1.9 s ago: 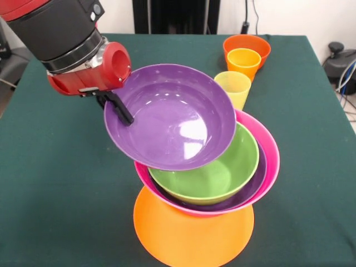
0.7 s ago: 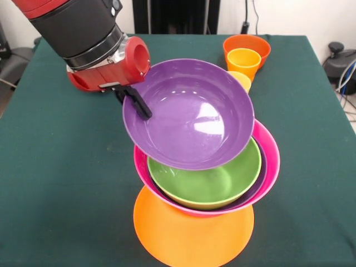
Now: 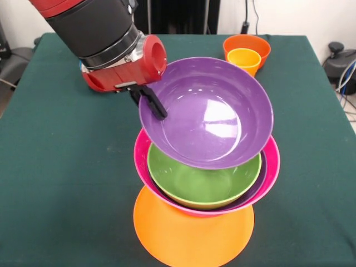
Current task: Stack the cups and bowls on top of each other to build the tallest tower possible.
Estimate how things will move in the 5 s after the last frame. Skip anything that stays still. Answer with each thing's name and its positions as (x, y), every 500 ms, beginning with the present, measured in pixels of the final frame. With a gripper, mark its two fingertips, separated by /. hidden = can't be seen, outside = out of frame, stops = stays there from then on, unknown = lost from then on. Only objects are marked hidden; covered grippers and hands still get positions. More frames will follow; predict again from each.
purple bowl: (206, 113) (217, 118) (211, 135) (206, 142) (202, 145) (197, 143) (198, 138) (203, 133) (203, 133) (203, 136) (194, 148)
green bowl: (204, 165) (204, 165) (204, 165) (202, 164) (200, 164) (195, 160) stops
gripper: (159, 118)/(159, 118) (168, 123)/(168, 123) (159, 142)/(159, 142) (158, 153)/(158, 153) (167, 151)/(149, 153) (170, 146)/(146, 149) (171, 131)/(144, 135) (179, 114)/(151, 119) (183, 108)/(153, 114) (181, 103)/(150, 109) (179, 94)/(145, 101)

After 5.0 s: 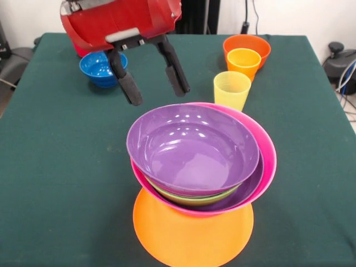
gripper: (179, 94)/(145, 101) (178, 82)/(141, 90) (167, 64)/(127, 72) (166, 28)/(127, 34) (160, 11)/(124, 14) (166, 23)/(134, 22) (184, 31)/(157, 30) (195, 32)/(171, 31) (203, 30)/(181, 30) (208, 40)/(188, 40) (218, 39)/(198, 39)

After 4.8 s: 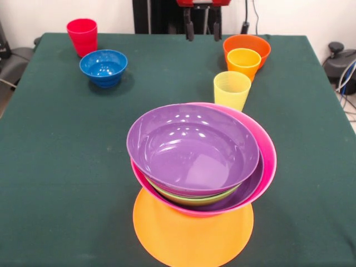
gripper: (218, 39)/(197, 39) (220, 38)/(199, 38) (220, 39)/(199, 39) (225, 41)/(204, 40) (225, 41)/(204, 40) (223, 43)/(203, 43) (225, 57)/(206, 57) (228, 57)/(210, 57) (227, 55)/(210, 55) stops

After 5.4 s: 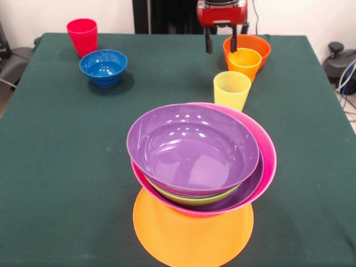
gripper: (233, 52)/(215, 52) (242, 47)/(224, 48) (243, 48)/(225, 48) (244, 49)/(227, 49) (248, 49)/(231, 49) (250, 48)/(232, 48) (250, 50)/(232, 50) (248, 61)/(230, 61) (248, 65)/(229, 64) (243, 69)/(223, 69) (230, 77)/(210, 76)

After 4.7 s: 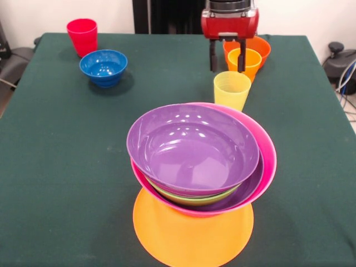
pale yellow cup: (231, 92) (231, 92) (231, 92) (231, 92) (231, 91) (232, 88) (234, 88) (232, 76) (233, 69) (239, 70) (247, 65)
gripper: (241, 71)/(221, 70) (229, 78)/(208, 77) (221, 85)/(202, 84) (223, 88)/(205, 86) (224, 89)/(206, 87) (219, 88)/(219, 88) (220, 87)/(220, 87) (217, 74)/(217, 74) (216, 67)/(216, 67) (220, 70)/(220, 70) (230, 62)/(230, 62)

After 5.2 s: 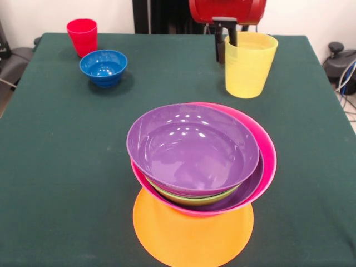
pale yellow cup: (249, 64) (240, 81) (230, 88) (211, 93) (198, 108) (198, 123) (199, 127) (199, 127) (198, 127) stops
gripper: (229, 63)/(229, 63) (219, 78)/(219, 78) (209, 85)/(209, 85) (193, 88)/(193, 88) (173, 104)/(173, 104) (179, 121)/(179, 121) (179, 124)/(179, 124) (180, 124)/(180, 124) (193, 126)/(168, 122) (185, 120)/(161, 116) (169, 106)/(145, 102)

